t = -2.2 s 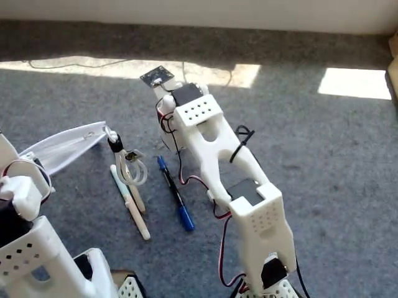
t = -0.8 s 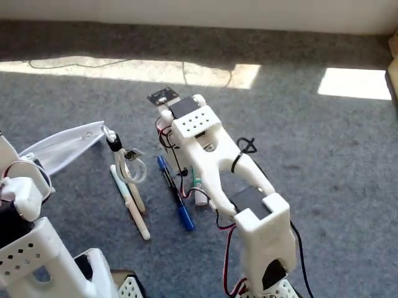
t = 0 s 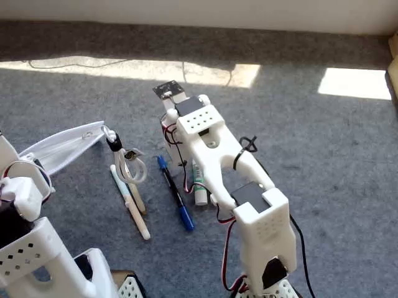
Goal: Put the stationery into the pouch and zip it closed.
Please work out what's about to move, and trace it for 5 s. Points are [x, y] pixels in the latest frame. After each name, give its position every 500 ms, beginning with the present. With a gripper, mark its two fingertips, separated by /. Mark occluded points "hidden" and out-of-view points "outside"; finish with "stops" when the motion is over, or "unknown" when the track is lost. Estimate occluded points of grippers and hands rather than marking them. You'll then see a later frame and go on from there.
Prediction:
white mesh zipper pouch: [60, 150] [60, 150] [60, 150] [60, 150] [60, 150] [60, 150] [79, 147] [107, 133] [130, 118] [131, 116] [132, 114]
green and white glue stick: [198, 182] [198, 182] [198, 182] [198, 182] [197, 181] [197, 179] [198, 171] [205, 166] [205, 160] [173, 128] [141, 97]
left gripper: [39, 165]/[36, 159] [39, 165]/[36, 159] [39, 165]/[36, 159] [39, 165]/[36, 159] [39, 165]/[36, 159] [39, 165]/[36, 159] [54, 161]/[52, 154] [77, 143]/[76, 136] [94, 122]/[94, 115] [96, 119]/[96, 112] [98, 115]/[98, 109]
right gripper: [185, 165]/[210, 160] [188, 178]/[210, 172] [188, 176]/[208, 170] [188, 173]/[205, 168] [188, 170]/[203, 166] [187, 167]/[201, 163] [187, 155]/[202, 152] [193, 149]/[209, 145] [192, 143]/[209, 138] [159, 109]/[177, 101] [126, 75]/[145, 64]

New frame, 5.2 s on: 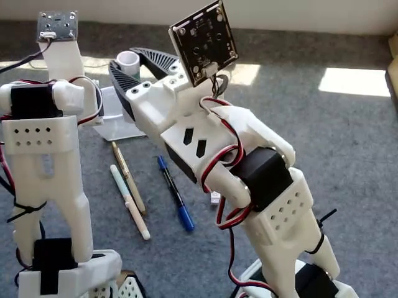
white mesh zipper pouch: [132, 113] [132, 113] [132, 112] [132, 112] [133, 113] [133, 113] [132, 113] [132, 112] [132, 112] [132, 112] [124, 111]
green and white glue stick: [129, 84] [128, 83] [127, 82] [129, 78] [133, 75] [133, 75] [128, 84] [128, 87] [131, 84] hidden hidden
left gripper: [99, 114]/[98, 107] [99, 114]/[98, 107] [99, 114]/[98, 107] [99, 114]/[98, 107] [99, 114]/[99, 107] [99, 114]/[99, 107] [99, 114]/[99, 107] [99, 114]/[99, 107] [99, 114]/[99, 107] [99, 114]/[98, 107] [89, 114]/[88, 107]
right gripper: [113, 61]/[132, 49] [112, 64]/[129, 51] [110, 67]/[127, 54] [114, 63]/[130, 50] [120, 59]/[134, 48] [120, 60]/[135, 48] [113, 69]/[127, 57] [113, 74]/[126, 62] [115, 71]/[128, 60] [124, 83]/[145, 67] [150, 116]/[172, 99]

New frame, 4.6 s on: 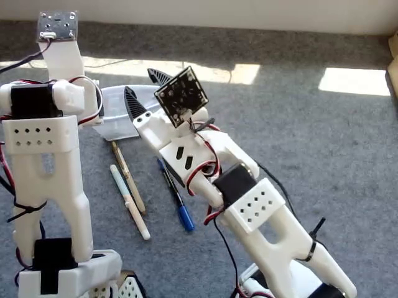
white mesh zipper pouch: [132, 112] [122, 110] [114, 114] [107, 118] stops
white rectangular eraser: [215, 186] hidden hidden [215, 186] [215, 186] [214, 186] [192, 174] [171, 161] [145, 144] [114, 115] [101, 100]
left gripper: [99, 114]/[98, 107] [86, 114]/[85, 107] [80, 119]/[78, 112] [73, 124]/[71, 117] stops
right gripper: [126, 86]/[149, 69] [155, 124]/[178, 107] [180, 145]/[204, 134] [205, 166]/[229, 161] [205, 180]/[226, 176] [207, 181]/[221, 179] [183, 168]/[198, 163] [160, 155]/[176, 147] [132, 139]/[149, 128] [100, 110]/[116, 99] [88, 95]/[103, 84]

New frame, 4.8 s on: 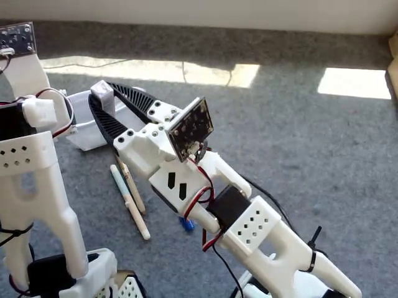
white mesh zipper pouch: [106, 117] [106, 117] [106, 118] [106, 118] [106, 118] [100, 116] [89, 115] [72, 114] [72, 114] [68, 115] [65, 115]
white rectangular eraser: [104, 99] [96, 101] hidden hidden hidden hidden hidden hidden hidden hidden hidden
left gripper: [72, 123]/[70, 116] [72, 123]/[70, 116] [72, 123]/[70, 116] [72, 123]/[70, 116] [72, 123]/[70, 116] [67, 123]/[65, 116] [57, 124]/[55, 117] [40, 125]/[38, 119] [40, 125]/[38, 119] [37, 127]/[34, 120] [34, 127]/[31, 121]
right gripper: [91, 94]/[107, 83] [84, 96]/[98, 85] [87, 96]/[103, 83] [89, 96]/[109, 80] [92, 96]/[114, 78] [99, 100]/[117, 84] [115, 108]/[130, 95] [145, 124]/[160, 112] [162, 166]/[178, 157] [165, 179]/[180, 171] [166, 183]/[178, 177]

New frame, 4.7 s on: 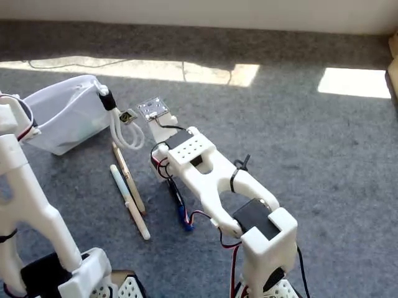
white mesh zipper pouch: [65, 115] [65, 115] [64, 115] [76, 116] [112, 110] [119, 110] stops
blue and black marker: [175, 194] [175, 195] [174, 196] [187, 180] [193, 161] [172, 138] [138, 92] [123, 65] [123, 64] [127, 73] hidden
left gripper: [34, 127]/[32, 121] [34, 128]/[31, 121] [33, 128]/[30, 122] [47, 125]/[44, 119] [78, 117]/[77, 110] [85, 116]/[84, 109] stops
right gripper: [165, 181]/[180, 174] [166, 184]/[177, 178] [166, 188]/[174, 183] [177, 164]/[185, 160] [182, 142]/[191, 138] [159, 114]/[167, 107] [127, 70]/[140, 62] [117, 44]/[130, 39] [119, 45]/[133, 40] [125, 58]/[141, 49] [133, 89]/[153, 75]

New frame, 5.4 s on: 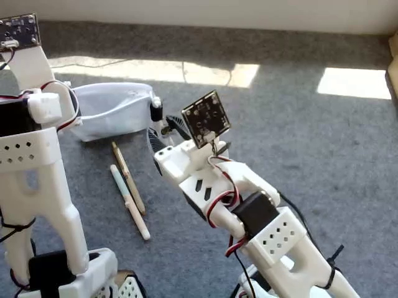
white mesh zipper pouch: [112, 111] [61, 117] [55, 118] [50, 119] [49, 119] [50, 119] [70, 113] [125, 98] [127, 100] [130, 102] [130, 103]
beige pen with gold clip: [129, 178] [129, 178] [129, 178] hidden hidden [150, 185] [185, 193] [208, 192] [213, 192] [218, 191] [220, 191]
left gripper: [78, 117]/[76, 110] [30, 125]/[28, 119] [24, 126]/[22, 120] [20, 128]/[17, 121] [19, 128]/[16, 122] [20, 127]/[18, 121] [40, 121]/[38, 115] [91, 107]/[90, 100] [95, 108]/[93, 101] [98, 110]/[96, 103] [98, 110]/[96, 104]
right gripper: [149, 128]/[167, 116] [128, 168]/[143, 155] [129, 185]/[144, 173] [129, 193]/[143, 182] [130, 195]/[142, 187] [152, 195]/[159, 190] [186, 202]/[194, 198] [208, 201]/[216, 197] [213, 199]/[221, 196] [217, 198]/[225, 194] [212, 181]/[220, 178]

